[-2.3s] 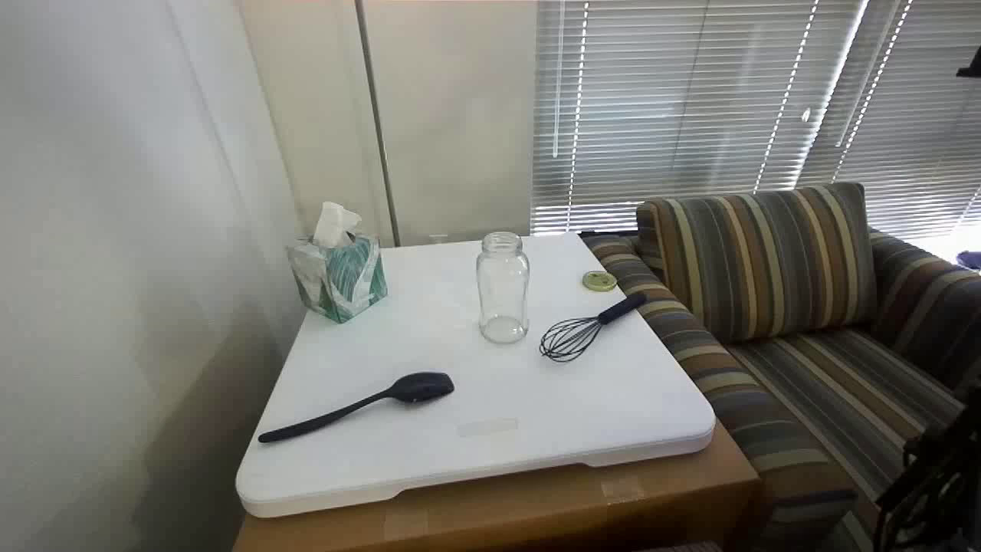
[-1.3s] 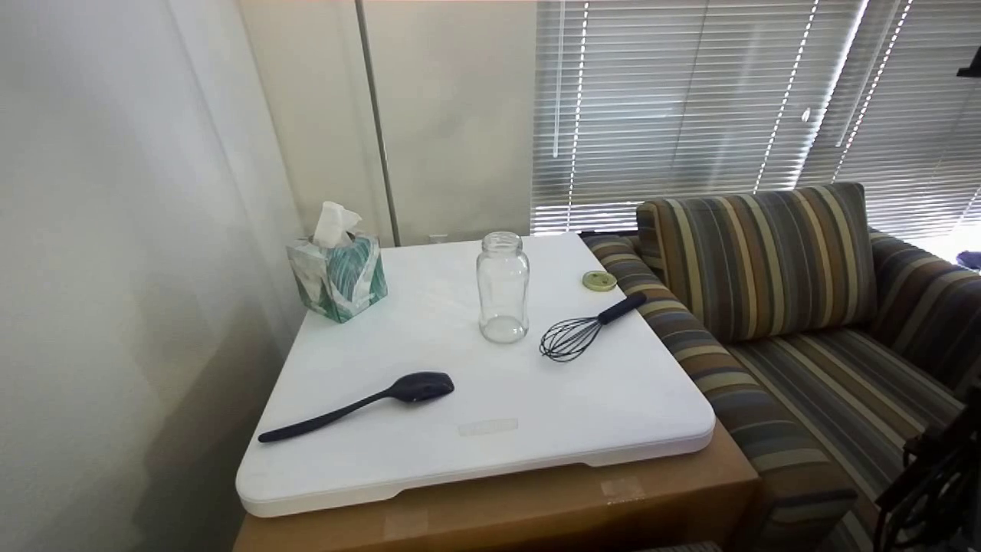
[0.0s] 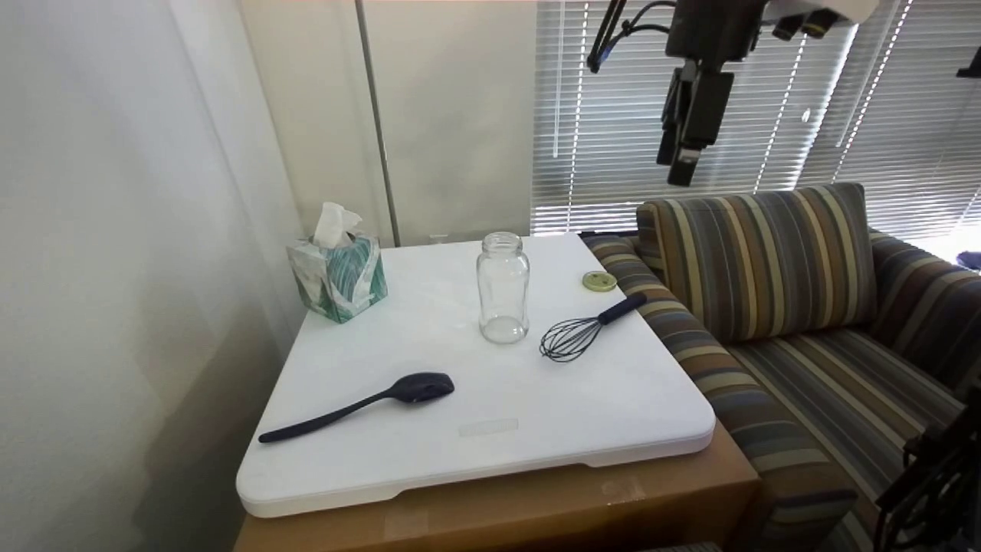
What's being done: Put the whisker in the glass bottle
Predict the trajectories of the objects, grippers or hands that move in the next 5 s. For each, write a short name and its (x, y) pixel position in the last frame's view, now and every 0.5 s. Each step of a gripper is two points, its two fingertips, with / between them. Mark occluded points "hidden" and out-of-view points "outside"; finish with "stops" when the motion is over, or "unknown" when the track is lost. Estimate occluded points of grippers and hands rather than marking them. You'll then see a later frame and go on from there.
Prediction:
black robot gripper: (677, 184)/(665, 164) (663, 220)/(648, 198) (638, 228)/(626, 201) (627, 257)/(609, 226) (638, 263)/(609, 228) (629, 289)/(593, 255) (618, 317)/(575, 285) (609, 342)/(562, 313) (612, 351)/(564, 325) (612, 353)/(564, 329) (605, 345)/(561, 322)

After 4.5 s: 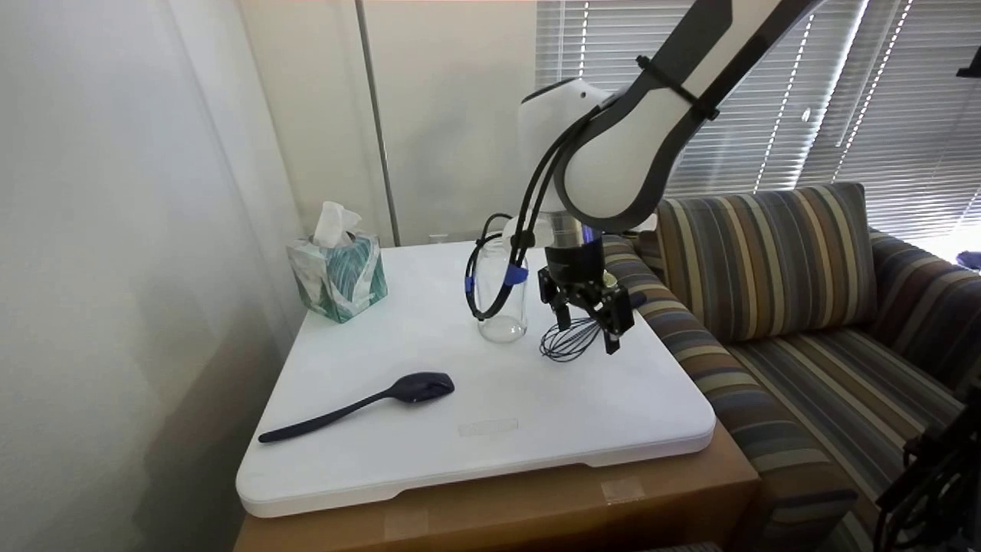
black wire whisk: (590, 325) (590, 325) (590, 325) (590, 325) (593, 327) (596, 322) (599, 313) (602, 219) (598, 131) (555, 82) (486, 64)
black robot gripper: (612, 353)/(564, 330) (605, 345)/(561, 322) (597, 339)/(558, 318) (593, 345)/(559, 325) (590, 355)/(572, 344) (589, 354)/(581, 347) (590, 345)/(583, 337) (588, 251)/(580, 244) (578, 160)/(571, 152) (521, 86)/(521, 78) (450, 39)/(456, 32)

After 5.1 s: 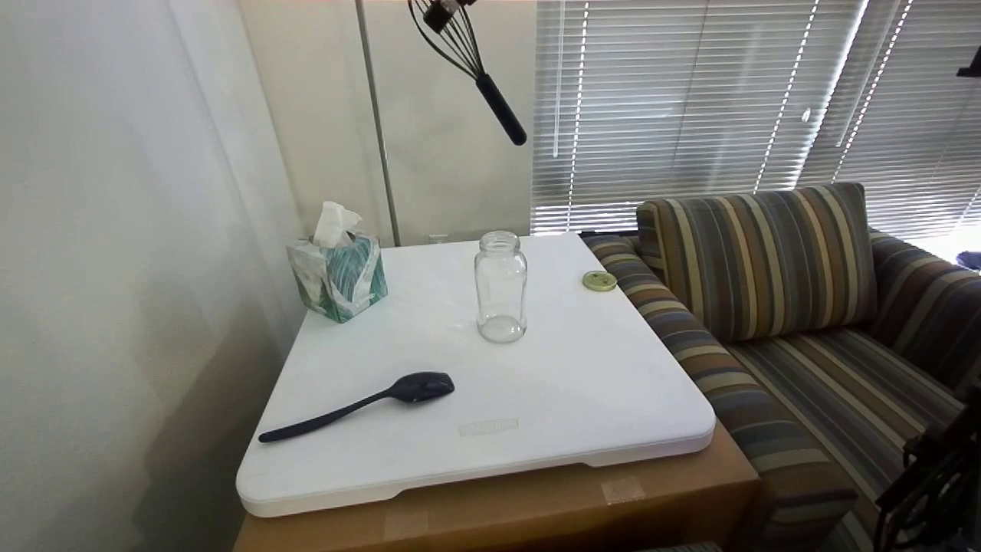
black wire whisk: (468, 60) (461, 64) (478, 81) (482, 99) (486, 116) (487, 130) (489, 143) (493, 164) (497, 193) (501, 224) (503, 242)
black robot gripper: (431, 26)/(438, 20) (428, 14)/(435, 10) (454, 25)/(458, 18) (458, 39)/(462, 33) (462, 54)/(466, 47) (466, 67)/(469, 61) (471, 82)/(473, 77) (475, 105)/(477, 100) (479, 137)/(480, 132) (482, 173)/(482, 167) (484, 192)/(485, 187)

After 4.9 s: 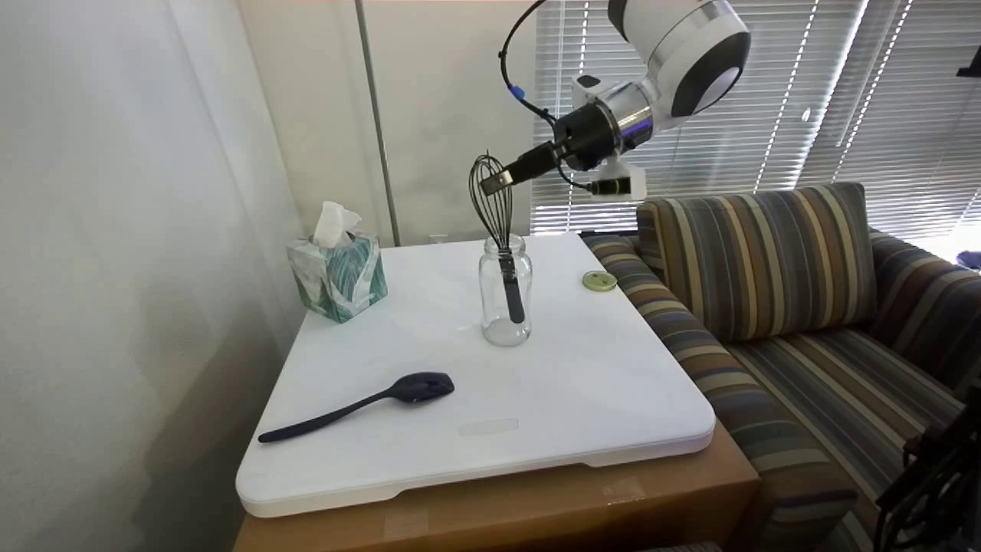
black wire whisk: (503, 239) (505, 251) stops
black robot gripper: (483, 189)/(484, 184) (486, 201)/(487, 196) (489, 212)/(488, 207) (491, 213)/(486, 208) (501, 210)/(488, 210) (501, 212)/(487, 211) (525, 231)/(497, 226) (530, 229)/(498, 221) (529, 229)/(503, 218) (528, 230)/(508, 215) (527, 230)/(510, 213)

